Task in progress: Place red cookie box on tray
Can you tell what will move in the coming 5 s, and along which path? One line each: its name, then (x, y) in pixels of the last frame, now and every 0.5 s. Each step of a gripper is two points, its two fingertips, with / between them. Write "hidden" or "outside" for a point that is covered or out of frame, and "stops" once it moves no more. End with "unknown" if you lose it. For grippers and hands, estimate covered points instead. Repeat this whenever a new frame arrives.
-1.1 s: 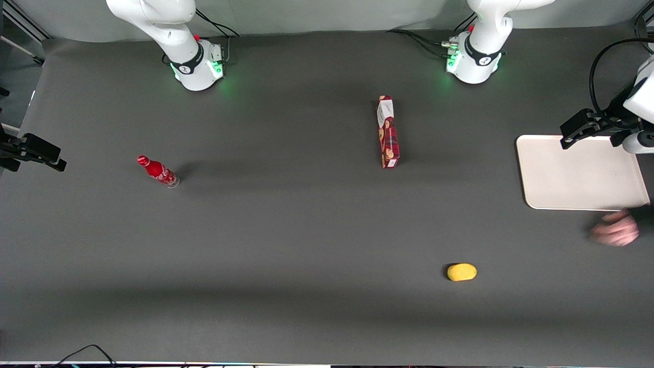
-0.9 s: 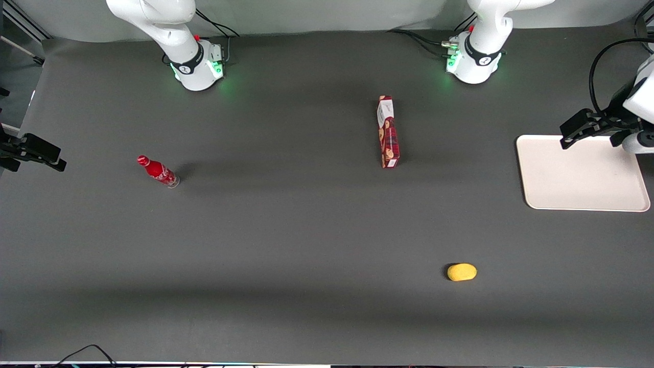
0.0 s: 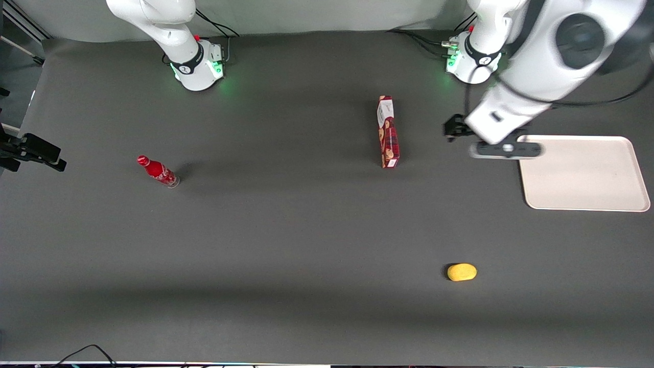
red cookie box: (388, 132) (388, 132) (388, 132) (388, 132) (388, 132) (388, 132) (388, 132) (388, 132) (390, 133) (393, 140) (399, 151)
gripper: (447, 139)/(483, 139) (390, 135)/(421, 135) (381, 129)/(408, 129) (381, 127)/(407, 127) (380, 126)/(406, 126) (377, 124)/(402, 124) (374, 122)/(398, 122) (375, 123)/(394, 123) (387, 129)/(390, 129) (389, 134)/(392, 134) (395, 145)/(398, 145)

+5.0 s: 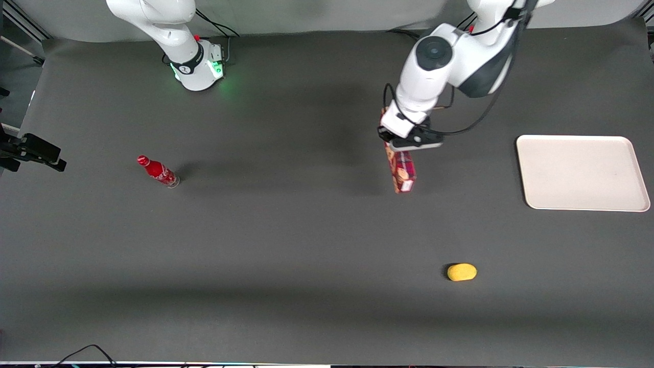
red cookie box: (399, 151) (488, 161) (607, 146) (646, 147) (651, 158) (641, 173) (636, 172) stops
gripper: (395, 145)/(398, 145) (477, 157)/(481, 156) (608, 140)/(612, 140) outside outside (635, 169)/(638, 169) (628, 168)/(631, 168) (630, 165)/(633, 165) (626, 165)/(640, 165) outside outside

